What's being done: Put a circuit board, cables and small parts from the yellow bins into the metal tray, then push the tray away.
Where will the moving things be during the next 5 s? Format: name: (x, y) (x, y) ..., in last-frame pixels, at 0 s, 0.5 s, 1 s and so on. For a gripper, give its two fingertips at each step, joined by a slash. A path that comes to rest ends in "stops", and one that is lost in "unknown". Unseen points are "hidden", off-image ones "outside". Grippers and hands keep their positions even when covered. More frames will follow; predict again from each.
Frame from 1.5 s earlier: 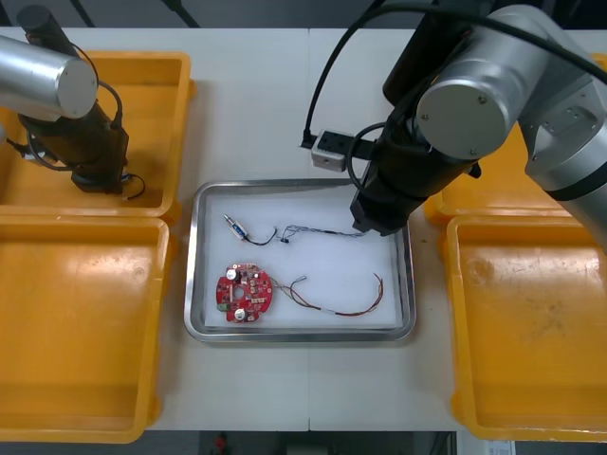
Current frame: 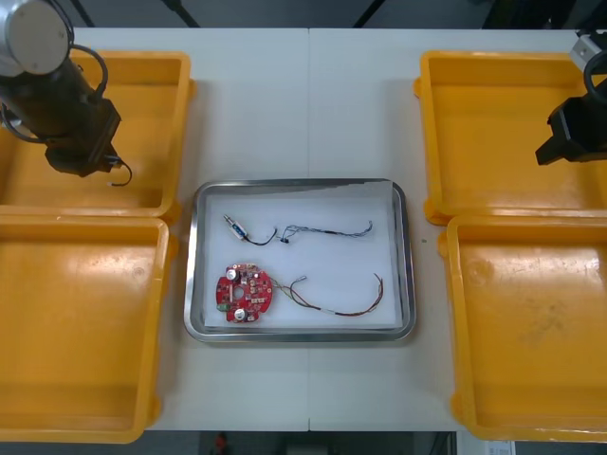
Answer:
small plug with hooked black wire: (113, 165) (138, 163) (163, 161) (193, 165) (238, 194) (254, 221) (254, 226) (253, 231) (256, 235) stops
left gripper: (114, 157)/(106, 167) (142, 154)/(133, 163) (170, 151)/(159, 159) (202, 154)/(190, 161) (243, 185)/(232, 191) (260, 211)/(248, 218) (259, 216)/(248, 223) (259, 221)/(248, 228) (264, 224)/(245, 234) (240, 212)/(207, 227) (168, 187)/(126, 198)
right gripper: (539, 161)/(578, 160) (554, 177)/(588, 177) (569, 193)/(599, 194) (577, 209)/(605, 212) (562, 225)/(597, 231) (556, 234)/(591, 240) (560, 238)/(594, 244) stops

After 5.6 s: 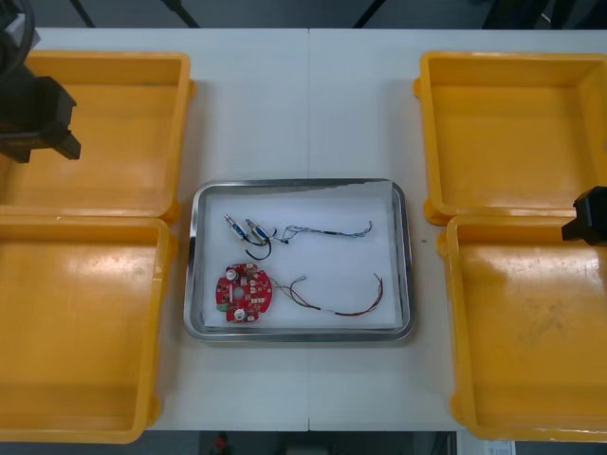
metal tray: (300, 260) (300, 260) (300, 260) (300, 260) (300, 260) (300, 260) (300, 259) (309, 251) (305, 221) (305, 182) (302, 146)
small plug with hooked black wire: (260, 236) (260, 236) (260, 236) (260, 236) (260, 236) (260, 236) (261, 235) (282, 222) (274, 199) (272, 165) (272, 129)
small plug with curved black wire: (246, 232) (246, 232) (246, 232) (246, 232) (246, 232) (246, 232) (247, 231) (267, 213) (259, 191) (256, 158) (257, 122)
red circuit board with wires: (260, 294) (260, 294) (260, 294) (260, 294) (260, 294) (260, 294) (260, 293) (267, 274) (266, 250) (268, 213) (266, 175)
thin blue and black cable: (322, 232) (322, 232) (322, 232) (322, 232) (322, 232) (322, 232) (324, 232) (344, 229) (336, 198) (332, 161) (330, 127)
left gripper: (77, 156)/(24, 160) (30, 211)/(2, 216) (24, 224)/(0, 232) (25, 229)/(0, 241) stops
right gripper: (564, 237)/(598, 243) (505, 227)/(539, 232) (421, 256)/(451, 267) (355, 299)/(384, 313) (312, 324)/(327, 349) (300, 329)/(306, 357) (300, 330)/(302, 354) (298, 329)/(299, 338) (299, 297)/(300, 305) (298, 252)/(298, 259) (294, 209)/(294, 217)

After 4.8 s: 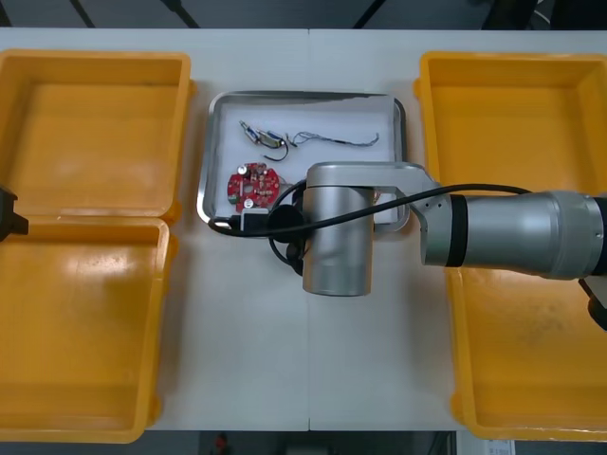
metal tray: (303, 160) (300, 129) (304, 106) (303, 95) stops
small plug with hooked black wire: (273, 143) (271, 114) (279, 91) (277, 80) stops
small plug with curved black wire: (257, 136) (257, 106) (265, 82) (263, 72) stops
red circuit board with wires: (267, 190) (265, 157) (269, 131) (267, 119) stops
thin blue and black cable: (332, 140) (328, 113) (334, 92) (332, 81) stops
right gripper: (296, 227)/(296, 234) (292, 190)/(291, 197) (301, 163)/(300, 171) (306, 153)/(304, 161) (308, 142)/(302, 172) (313, 142)/(315, 170) (328, 143)/(348, 162) (400, 141)/(427, 153) (478, 160)/(500, 169) (536, 195)/(548, 202) (594, 229)/(597, 235)

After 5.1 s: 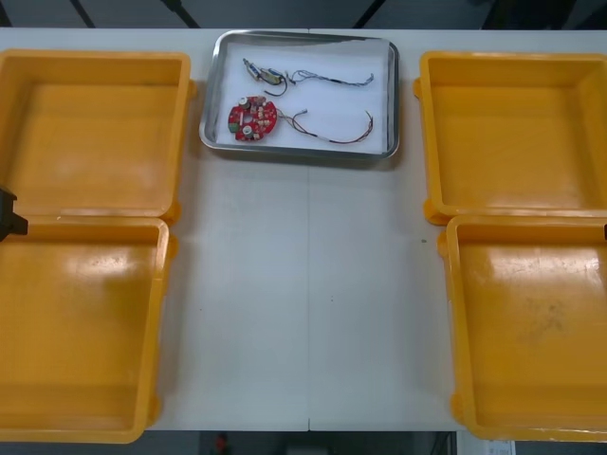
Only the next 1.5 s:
right gripper: (605, 236)/(605, 242) (592, 239)/(605, 245) (580, 242)/(603, 248) (567, 245)/(601, 251)

